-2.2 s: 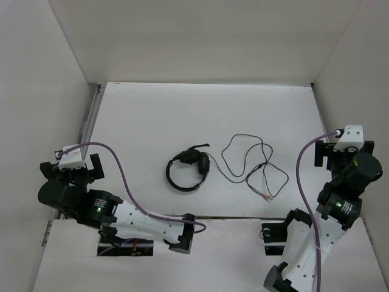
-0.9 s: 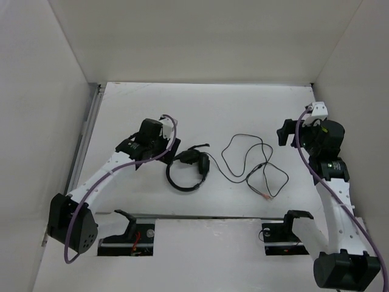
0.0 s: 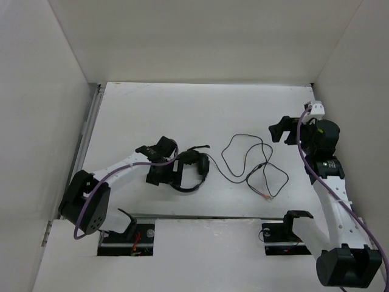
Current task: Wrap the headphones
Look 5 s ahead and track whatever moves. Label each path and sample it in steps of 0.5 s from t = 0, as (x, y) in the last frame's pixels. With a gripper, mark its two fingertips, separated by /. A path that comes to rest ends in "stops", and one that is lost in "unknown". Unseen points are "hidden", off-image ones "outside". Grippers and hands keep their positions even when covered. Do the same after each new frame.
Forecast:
black wired headphones: (189, 169) (190, 171) (195, 157) (197, 110) (195, 88) (190, 75) (182, 64) (184, 74) (203, 106) (217, 122) (223, 117)
robot's left gripper: (159, 184)/(178, 186) (169, 182)/(172, 182) (169, 166)/(171, 166) (174, 100)/(176, 100) (173, 88)/(175, 88) (163, 75)/(165, 75) (152, 63)/(154, 63) (155, 78)/(157, 78) (175, 98)/(177, 99) (194, 103)/(196, 104) (200, 102)/(202, 103)
robot's right gripper: (270, 126)/(290, 126) (276, 125)/(295, 126) (272, 129)/(291, 128) (229, 140)/(243, 125) (215, 114)/(232, 99) (217, 121)/(233, 110) (217, 137)/(220, 135) (228, 103)/(228, 103) (222, 67)/(222, 67) (240, 61)/(240, 61) (234, 69)/(234, 69)

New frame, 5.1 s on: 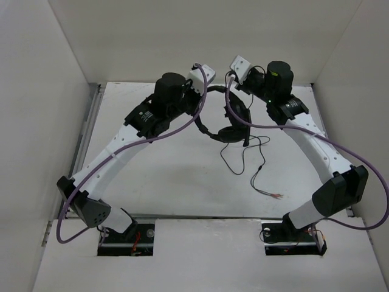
black wired headphones: (225, 116) (225, 90) (221, 68) (213, 50) (213, 44) (206, 46) (198, 67) (206, 89) (217, 104) (225, 112) (230, 115)
robot's left gripper: (200, 96)/(202, 98) (198, 73)/(200, 74) (200, 55)/(202, 56) (174, 42)/(177, 42) (177, 39)/(179, 39) (170, 38)/(173, 38) (163, 65)/(166, 65) (178, 82)/(180, 83) (189, 94)/(191, 95) (201, 96)/(202, 98) (209, 99)/(210, 100)
robot's right gripper: (234, 73)/(234, 73) (221, 91)/(221, 91) (212, 112)/(212, 111) (203, 133)/(203, 133) (199, 132)/(199, 132) (192, 134)/(192, 134) (199, 115)/(199, 115) (225, 80)/(225, 80) (239, 62)/(239, 61) (244, 64)/(245, 63) (239, 69)/(240, 68)

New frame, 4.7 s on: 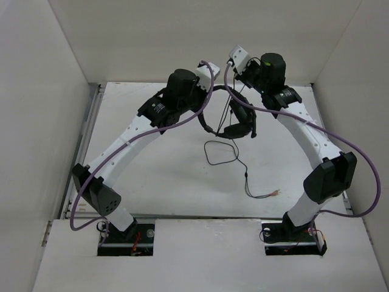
black wired headphones: (229, 113) (232, 116) (235, 94) (240, 74) (211, 45) (185, 31) (184, 60) (207, 92) (228, 110) (238, 107) (250, 89)
robot's left gripper: (204, 97)/(206, 99) (209, 100)/(211, 101) (210, 79)/(212, 80) (214, 60)/(216, 61) (184, 40)/(186, 40) (146, 28)/(149, 27) (149, 56)/(151, 56) (179, 77)/(181, 78) (202, 88)/(204, 89) (210, 85)/(212, 87) (225, 62)/(227, 64)
robot's right gripper: (241, 69)/(242, 68) (239, 68)/(240, 67) (229, 89)/(229, 89) (211, 103)/(211, 103) (200, 126)/(200, 125) (192, 141)/(192, 141) (195, 113)/(195, 113) (236, 74)/(236, 74) (244, 59)/(244, 59) (250, 68)/(250, 68) (222, 97)/(223, 95)

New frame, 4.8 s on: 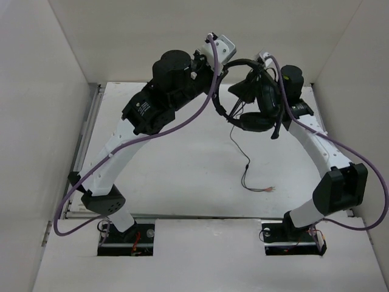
black wired headphones: (250, 97) (250, 75) (233, 49) (213, 28) (197, 46) (201, 77) (215, 93) (220, 103) (224, 107) (231, 95) (237, 82)
robot's left gripper: (225, 67)/(227, 69) (222, 49)/(224, 51) (195, 27)/(198, 28) (172, 19)/(175, 19) (161, 31)/(163, 31) (176, 67)/(178, 68) (190, 74)/(192, 76) (195, 82)/(197, 84) (201, 87)/(203, 88) (205, 77)/(207, 78) (211, 59)/(213, 61)
robot's right gripper: (228, 88)/(228, 88) (213, 110)/(214, 108) (201, 129)/(201, 127) (192, 140)/(192, 140) (192, 126)/(192, 126) (228, 86)/(228, 86) (245, 62)/(245, 62) (244, 56)/(244, 56) (241, 58)/(241, 58) (240, 71)/(241, 70) (213, 107)/(215, 106)

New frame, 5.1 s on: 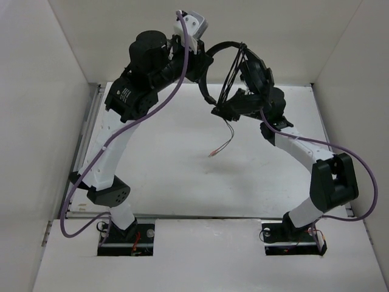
black wired headphones: (238, 79) (220, 49) (207, 52) (195, 55) (193, 60) (207, 74) (209, 75) (216, 86) (221, 101) (225, 110) (220, 110)
robot's left gripper: (209, 55)/(211, 57) (184, 32)/(187, 33) (167, 22)/(170, 23) (160, 45)/(162, 45) (160, 49)/(162, 50) (177, 59)/(179, 60) (174, 60)/(176, 61) (191, 70)/(193, 71) (196, 82)/(198, 84) (205, 89)/(207, 90) (198, 94)/(199, 95)
robot's right gripper: (211, 111)/(212, 109) (202, 125)/(203, 124) (189, 134)/(189, 134) (199, 108)/(199, 108) (233, 70)/(233, 70) (236, 59)/(236, 59) (246, 50)/(246, 50) (244, 48)/(244, 48) (235, 71)/(236, 70) (234, 89)/(235, 85) (244, 104)/(245, 99)

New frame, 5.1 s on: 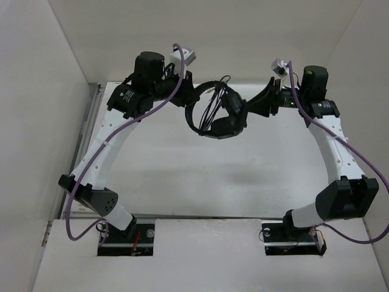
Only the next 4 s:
black wired headphones: (218, 109) (216, 125) (210, 129) (208, 135) (206, 138) stops
robot's left gripper: (198, 96)/(199, 97) (196, 115)/(198, 116) (191, 121)/(192, 121) (187, 130)/(189, 130) (181, 135)/(187, 137) (171, 112)/(182, 114) (95, 122)/(119, 116) (74, 150)/(100, 143) (56, 162)/(82, 151)
robot's right gripper: (245, 108)/(246, 103) (250, 115)/(252, 111) (260, 112)/(264, 108) (270, 115)/(274, 111) (274, 119)/(279, 115) (280, 118)/(286, 115) (307, 129)/(321, 130) (305, 150)/(330, 151) (319, 156)/(346, 160)

